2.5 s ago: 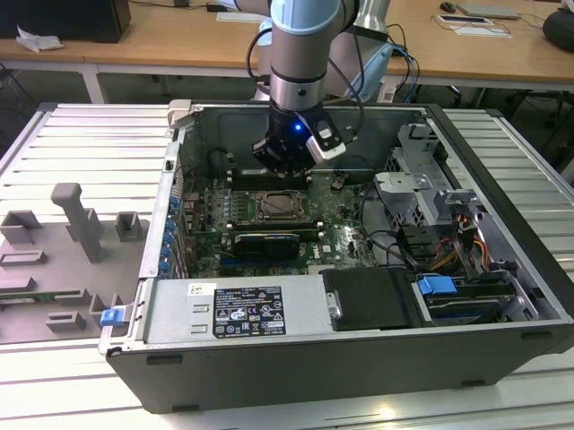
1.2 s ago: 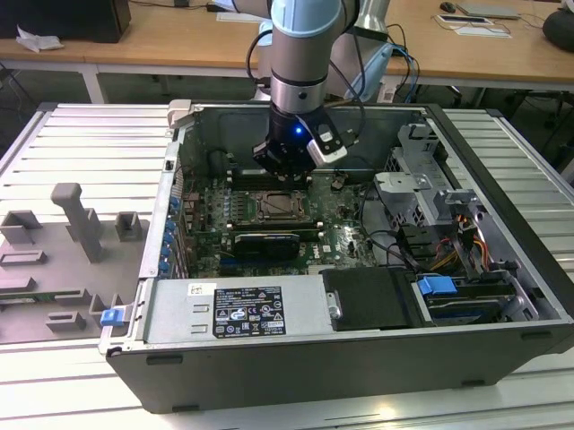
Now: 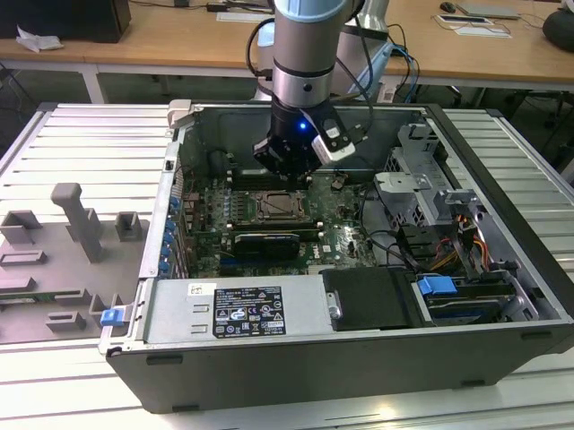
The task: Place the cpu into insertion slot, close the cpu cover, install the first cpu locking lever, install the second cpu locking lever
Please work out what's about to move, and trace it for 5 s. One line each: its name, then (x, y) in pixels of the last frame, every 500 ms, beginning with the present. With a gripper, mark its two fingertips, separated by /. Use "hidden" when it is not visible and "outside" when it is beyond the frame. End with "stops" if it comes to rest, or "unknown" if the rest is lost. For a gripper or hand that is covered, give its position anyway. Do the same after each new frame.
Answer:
gripper: (291, 190)/(291, 190) (293, 198)/(292, 198) (293, 203)/(293, 203) (292, 209)/(291, 209) (282, 211)/(281, 211) (273, 215)/(273, 215) (271, 216)/(271, 216) (268, 217)/(267, 217) (262, 218)/(261, 218) (257, 218)/(257, 218) (257, 220)/(257, 220)

